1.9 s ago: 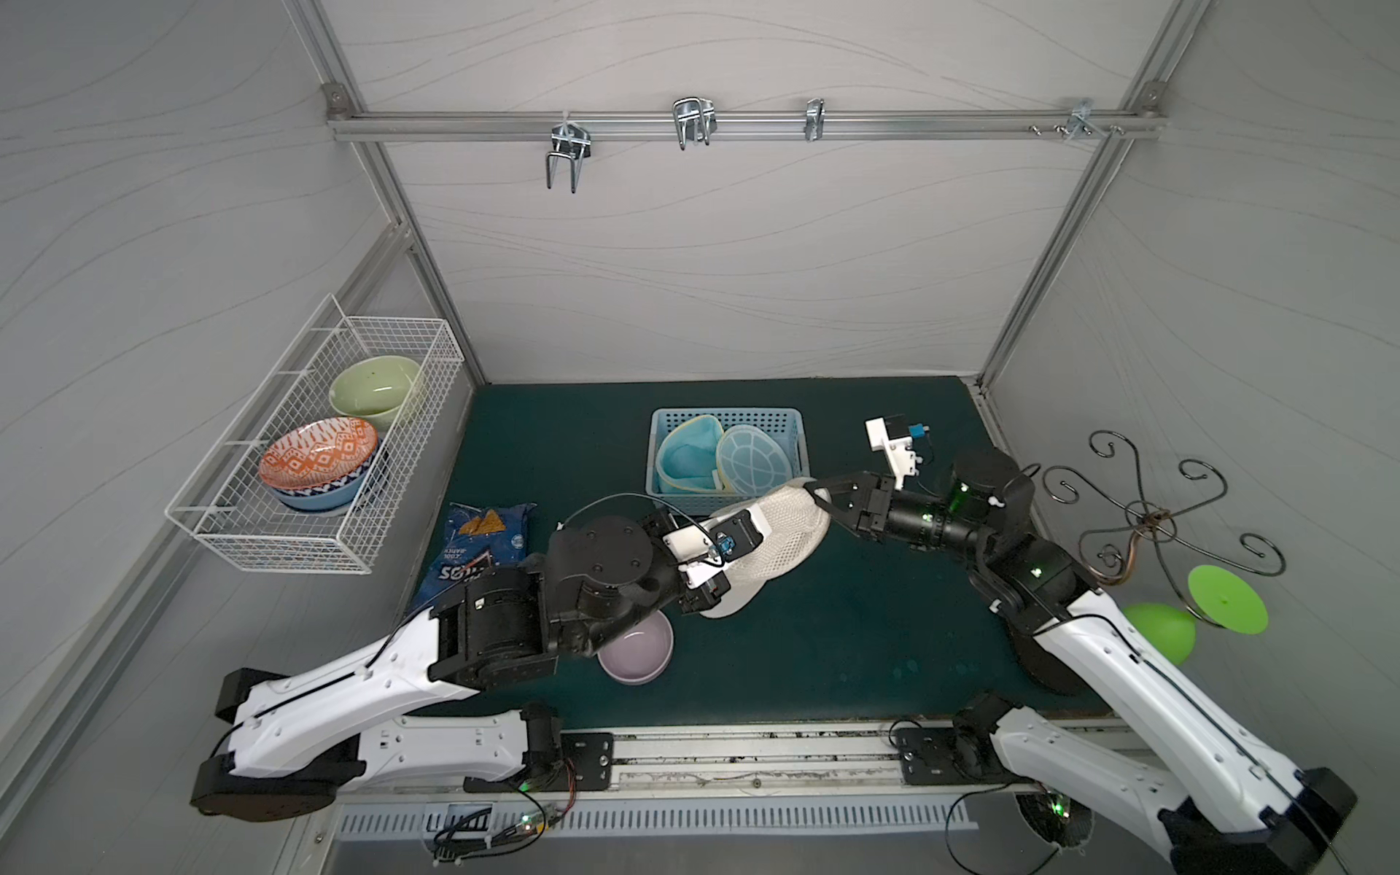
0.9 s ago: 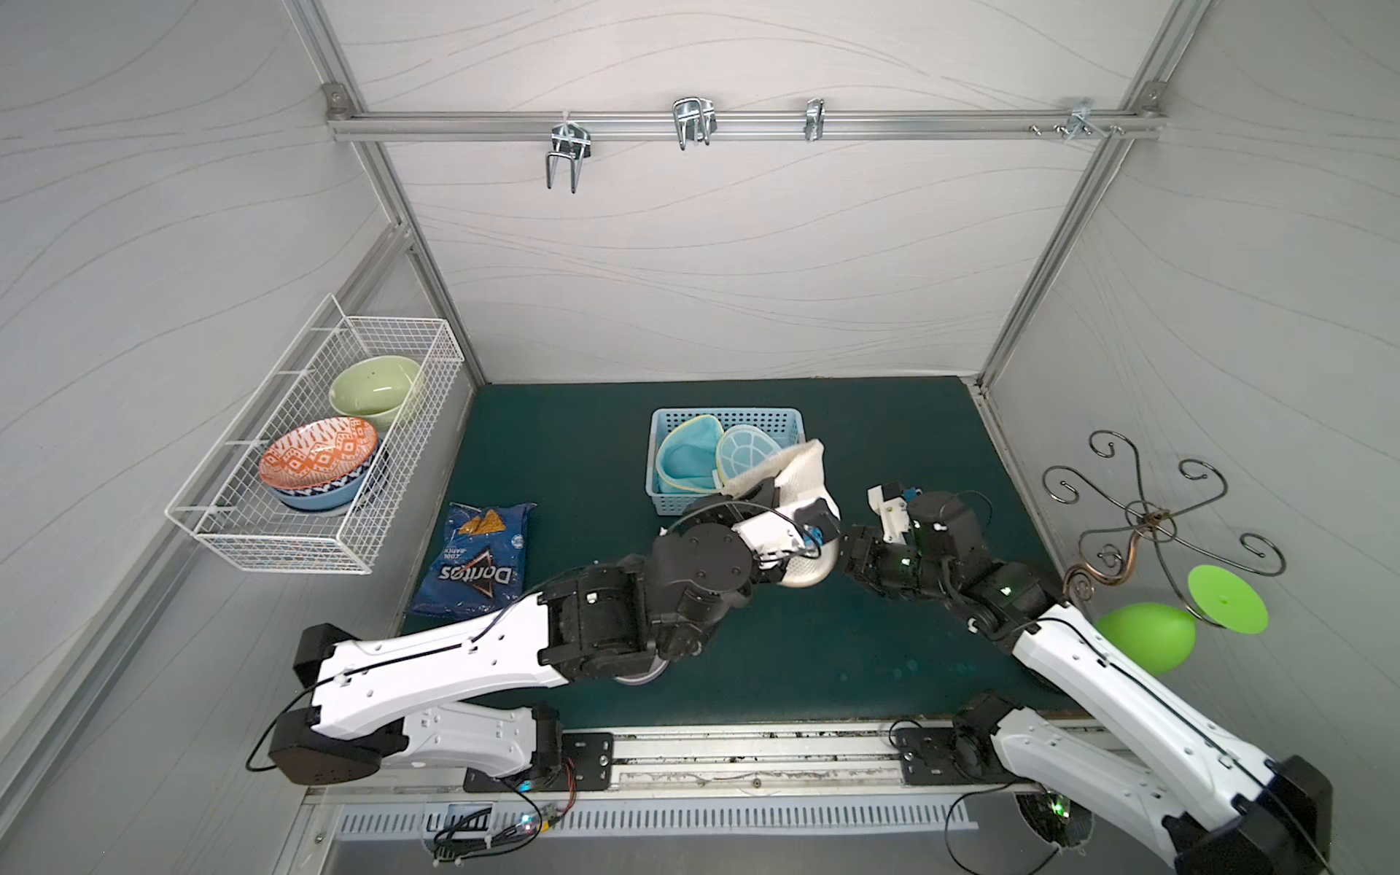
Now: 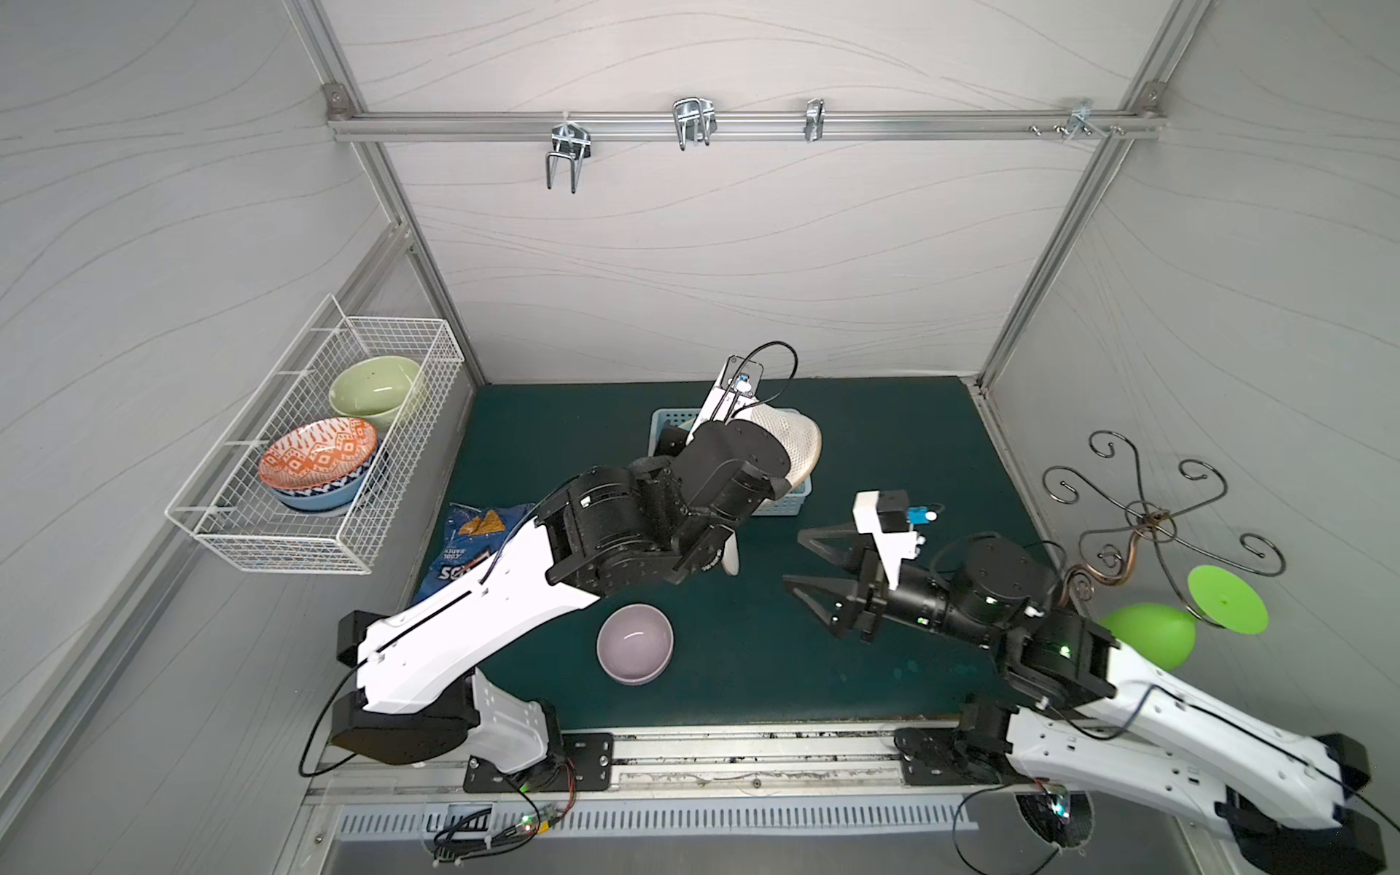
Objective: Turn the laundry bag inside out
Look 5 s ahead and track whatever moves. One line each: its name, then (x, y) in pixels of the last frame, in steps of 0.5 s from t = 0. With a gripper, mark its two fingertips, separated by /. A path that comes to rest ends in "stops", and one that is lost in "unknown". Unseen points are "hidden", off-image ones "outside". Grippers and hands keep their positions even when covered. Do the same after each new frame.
cream mesh laundry bag: (766, 459) (766, 459) (741, 458) (720, 458) (712, 461) (737, 455) (779, 532) (781, 486) (770, 477) (766, 464) (754, 551)
left gripper: (759, 418)/(770, 422) (733, 407)/(744, 411) (710, 404)/(718, 412) (689, 404)/(695, 415) (680, 410)/(683, 423) (689, 422)/(689, 435) (672, 420)/(672, 435) (737, 507)/(735, 529) (763, 523)/(755, 545) (750, 494)/(748, 510) (781, 504)/(783, 517)
right gripper: (798, 536)/(783, 580) (731, 518)/(724, 540) (716, 517)/(718, 537) (710, 513)/(718, 529) (740, 496)/(743, 506) (777, 481)/(777, 490) (779, 457)/(779, 466) (779, 448)/(779, 457) (777, 444)/(777, 453) (790, 459)/(792, 468) (807, 521)/(811, 534)

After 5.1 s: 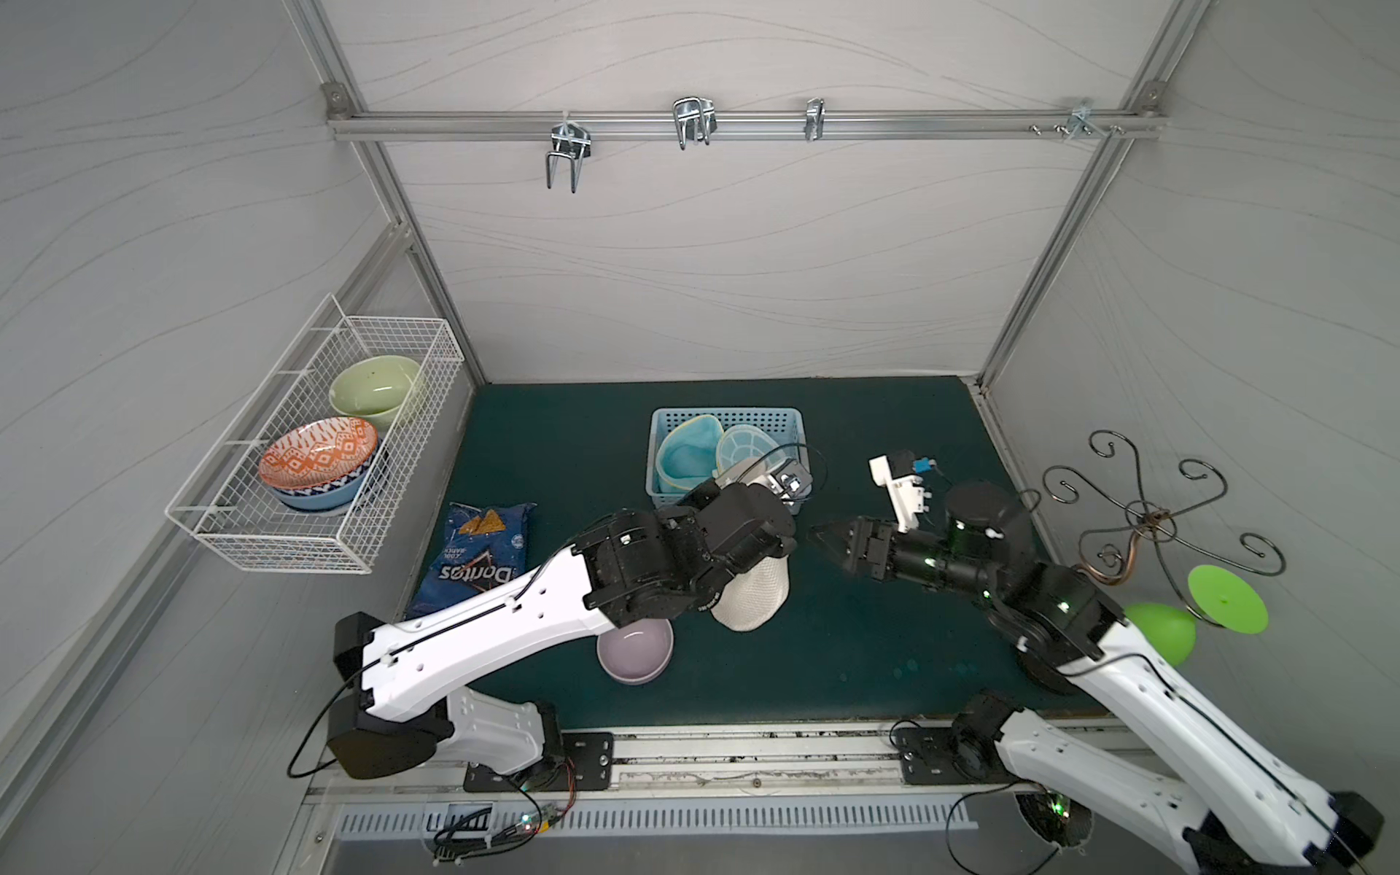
cream mesh laundry bag: (752, 562) (768, 562) (773, 579) (773, 592) (773, 587) (773, 576) (774, 565) (761, 568) (758, 565) (748, 559) (735, 566)
left gripper: (785, 505)/(787, 518) (745, 531)/(749, 544) (751, 542)/(755, 553) (749, 546)/(754, 557) (745, 539)/(749, 550) (742, 528)/(744, 539) (738, 517)/(739, 528) (747, 505)/(744, 515) (749, 502)/(747, 511) (742, 508)/(740, 517) (727, 509)/(725, 519)
right gripper: (809, 529)/(814, 542) (803, 528)/(799, 545) (789, 536)/(783, 550) (787, 540)/(780, 553) (782, 533)/(777, 545) (774, 523)/(772, 533) (766, 512)/(767, 522) (756, 508)/(758, 517) (750, 509)/(752, 518) (745, 506)/(747, 515) (738, 515)/(740, 524)

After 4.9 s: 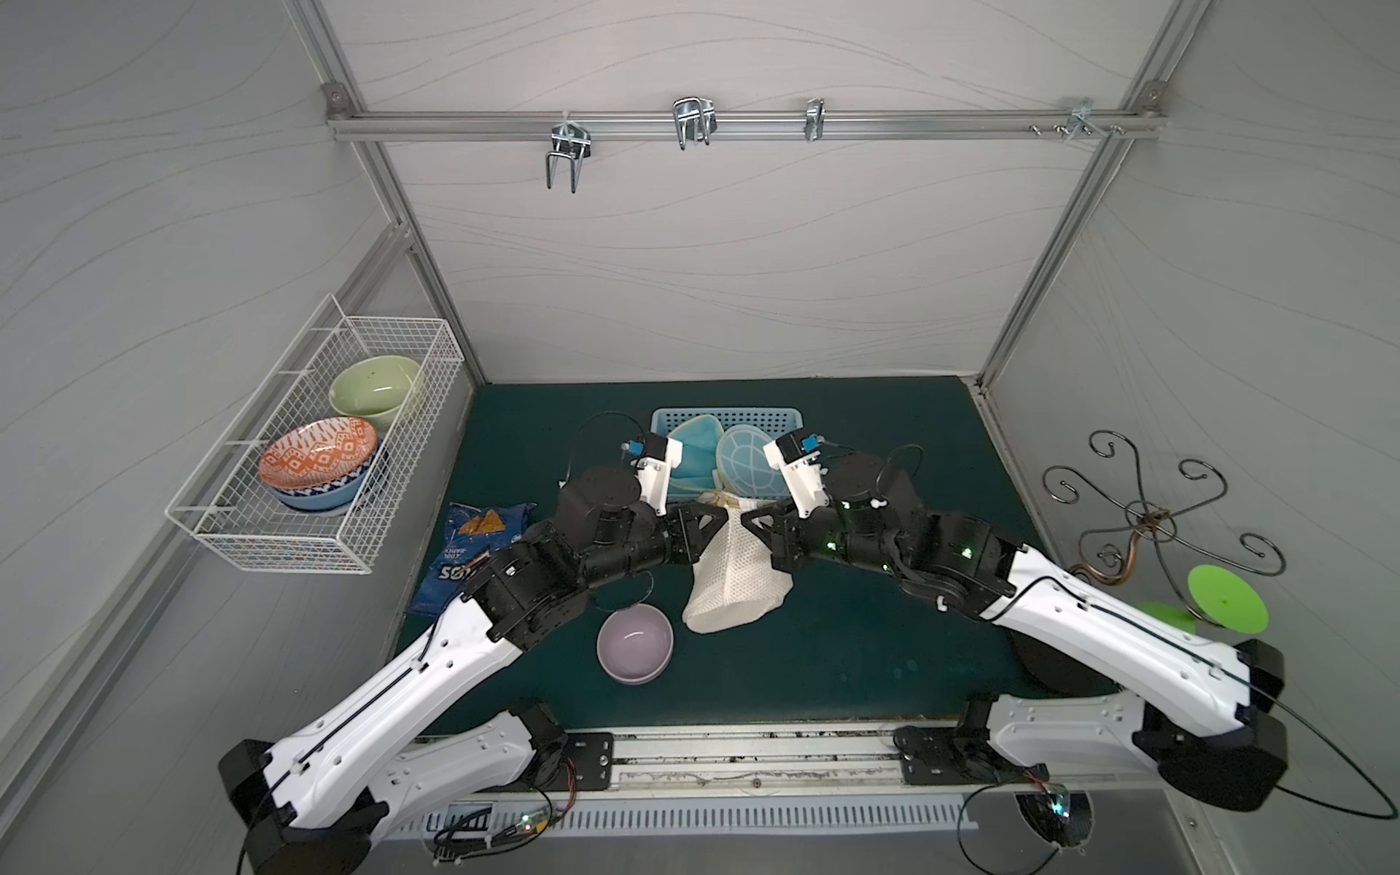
cream mesh laundry bag: (735, 564) (737, 575) (735, 577) (733, 577) (733, 575) (733, 578) (733, 581) (716, 567) (678, 534) (696, 557) (686, 559)
left gripper: (728, 510)/(726, 521) (715, 501)/(713, 512) (711, 527)/(711, 538) (713, 521)/(711, 532) (709, 514)/(707, 525) (710, 515)/(708, 526) (710, 516)/(709, 527) (698, 507)/(697, 518) (687, 477)/(685, 488) (694, 497)/(692, 508) (699, 503)/(697, 514)
right gripper: (739, 514)/(742, 523) (733, 523)/(733, 532) (726, 523)/(728, 532) (726, 523)/(726, 532) (724, 523)/(726, 532) (724, 523)/(726, 532) (723, 524)/(725, 533) (736, 525)/(738, 534) (761, 521)/(761, 529) (732, 504)/(717, 537) (716, 506)/(700, 540)

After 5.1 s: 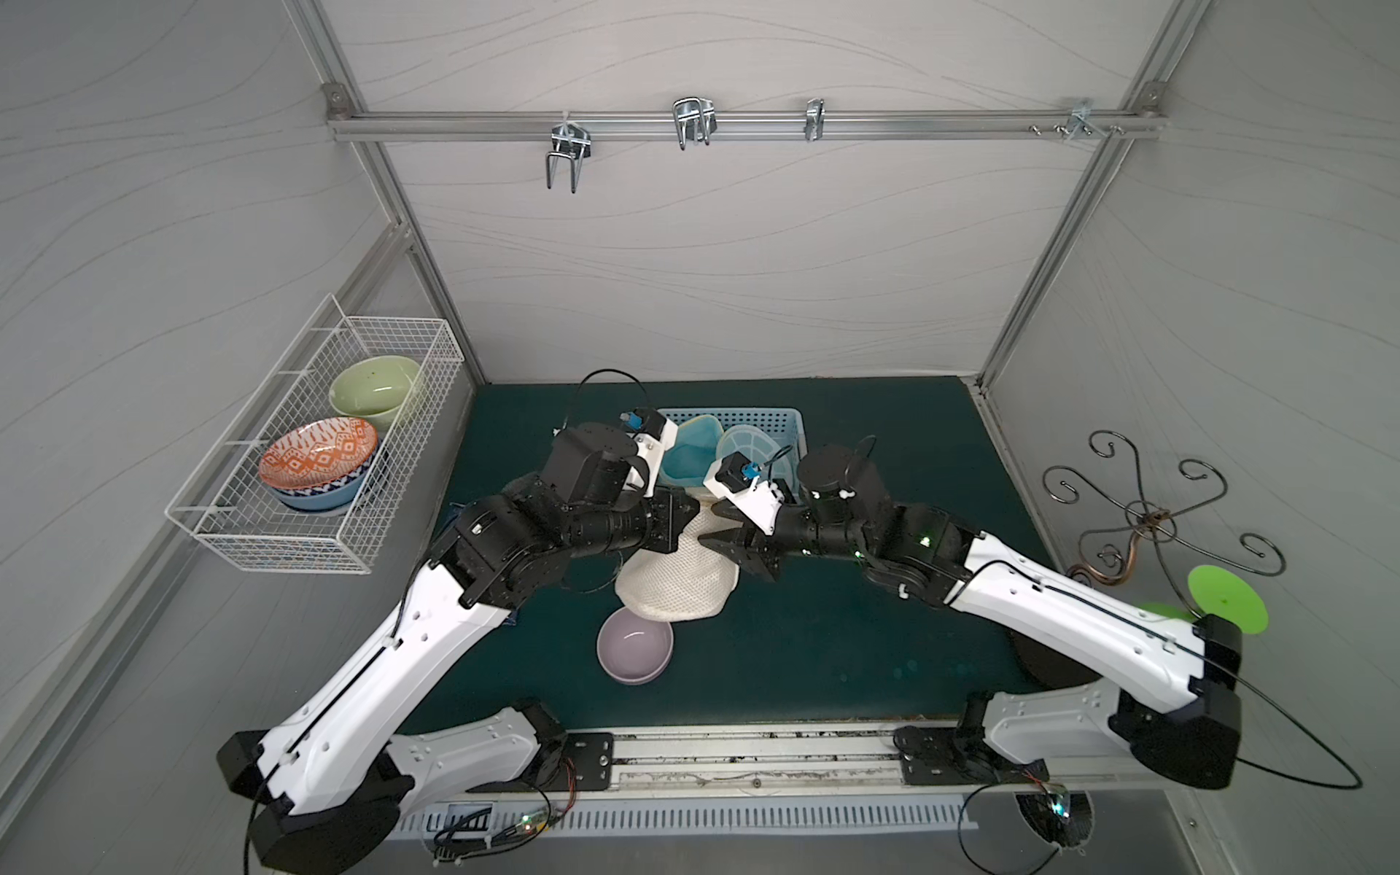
cream mesh laundry bag: (682, 558) (700, 562) (694, 562) (688, 562) (682, 562) (715, 564) (691, 545) (665, 575) (698, 573) (665, 537) (677, 540)
left gripper: (700, 503)/(698, 514) (700, 505)/(698, 514) (690, 497)/(688, 506) (680, 489)/(677, 498) (669, 481)/(667, 490) (691, 501)/(689, 512) (698, 507)/(696, 516) (698, 512)/(696, 521) (665, 492)/(665, 501) (673, 495)/(671, 506) (676, 499)/(674, 509)
right gripper: (713, 507)/(698, 540) (717, 501)/(707, 525) (739, 505)/(727, 530) (760, 508)/(747, 535) (781, 512)/(768, 540) (717, 499)/(702, 545) (720, 490)/(704, 532) (707, 505)/(700, 529) (750, 542)/(748, 551) (730, 518)/(723, 553) (717, 505)/(703, 547)

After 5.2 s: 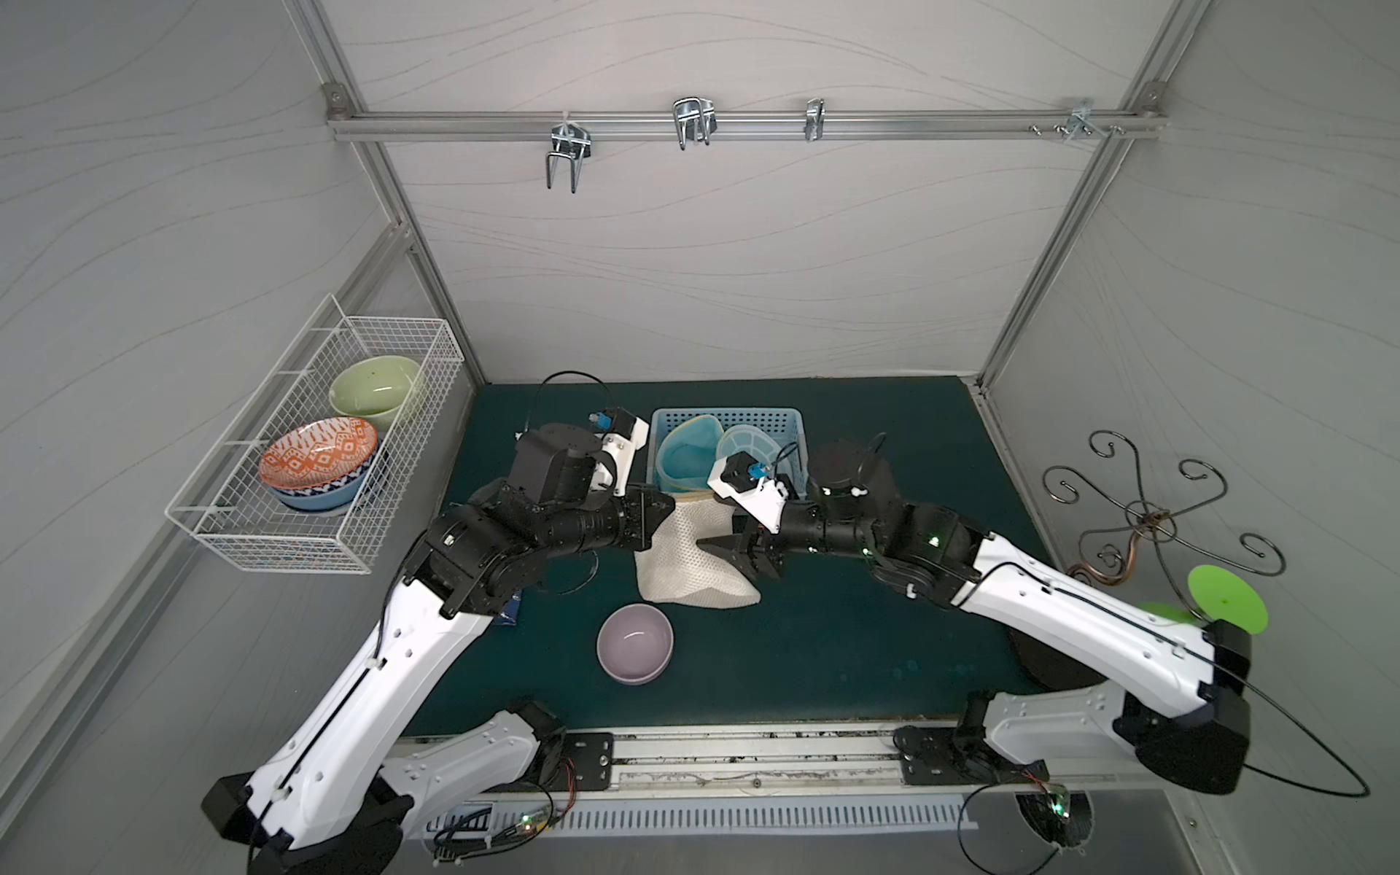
cream mesh laundry bag: (693, 551) (680, 556) (691, 573) (719, 567) (756, 562) (782, 568) (794, 583) (793, 591) (792, 600) stops
left gripper: (676, 501)/(674, 510) (680, 503)/(678, 514) (678, 505)/(676, 514) (679, 504)/(677, 513) (665, 493)/(663, 508) (650, 485)/(648, 505) (648, 489)/(646, 509) (650, 494)/(648, 514) (652, 499)/(650, 519) (657, 496)/(654, 515) (669, 459)/(666, 476)
right gripper: (713, 503)/(696, 542) (698, 499)/(685, 534) (713, 523)/(707, 538) (752, 527)/(748, 535) (782, 517)/(781, 525) (781, 535)/(785, 546) (760, 560)/(768, 574) (741, 528)/(749, 546) (722, 496)/(729, 519) (711, 469)/(718, 495) (736, 460)/(742, 486)

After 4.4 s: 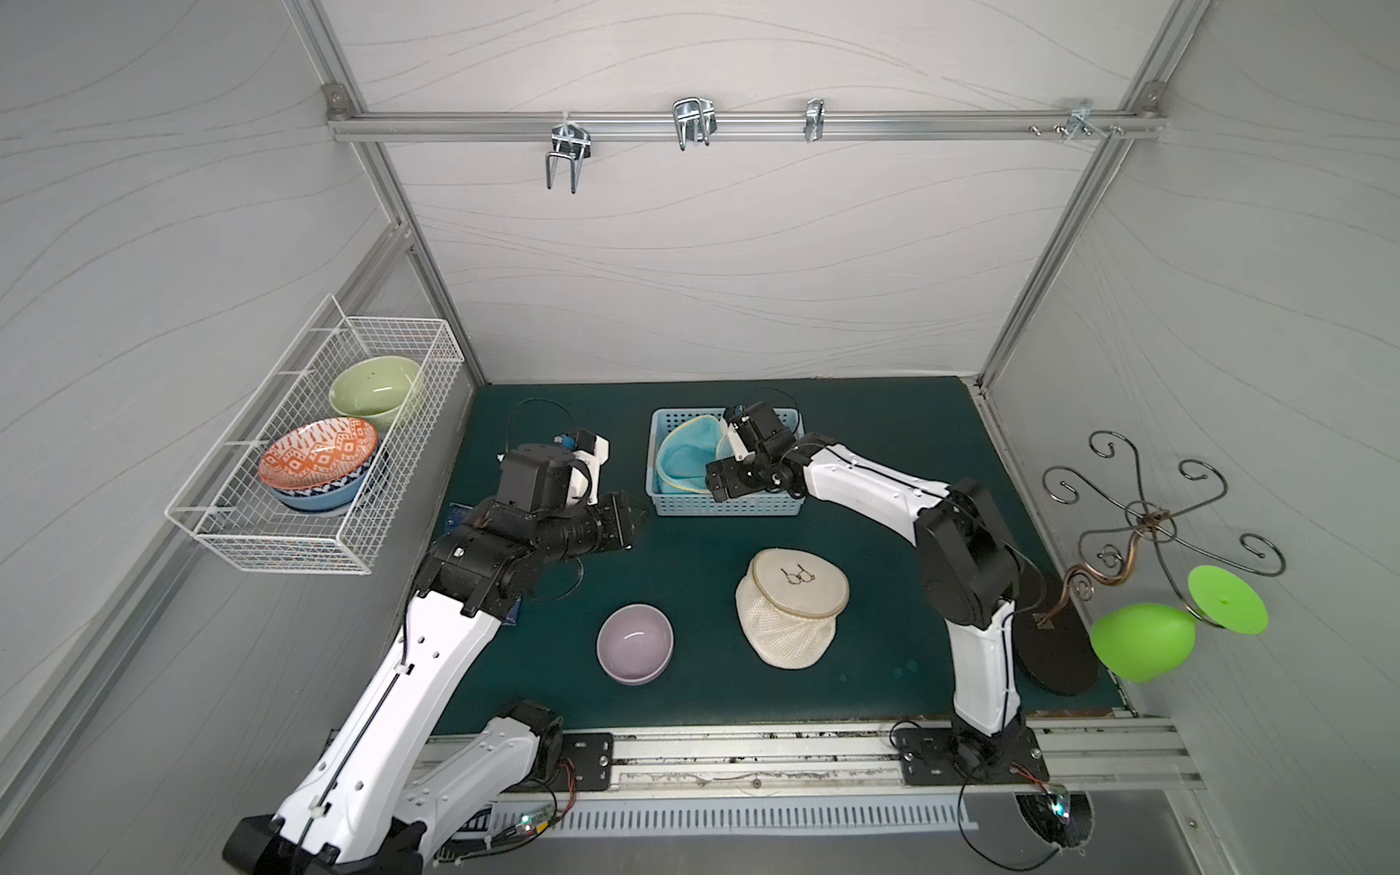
left gripper: (654, 503)/(652, 523) (666, 467)/(664, 484) (675, 437)/(672, 452) (671, 436)/(667, 451) (680, 439)/(675, 453) (685, 445)/(680, 458) (688, 447)/(681, 460) (690, 437)/(685, 450) (692, 433)/(687, 445) (693, 437)/(689, 448) (706, 403)/(703, 414)
right gripper: (707, 470)/(713, 497) (731, 462)/(737, 488) (752, 457)/(760, 484) (761, 464)/(774, 496) (768, 465)/(783, 502) (768, 469)/(783, 506) (768, 471)/(783, 508) (768, 473)/(783, 511) (766, 476)/(781, 512) (761, 481)/(777, 514) (754, 471)/(775, 509)

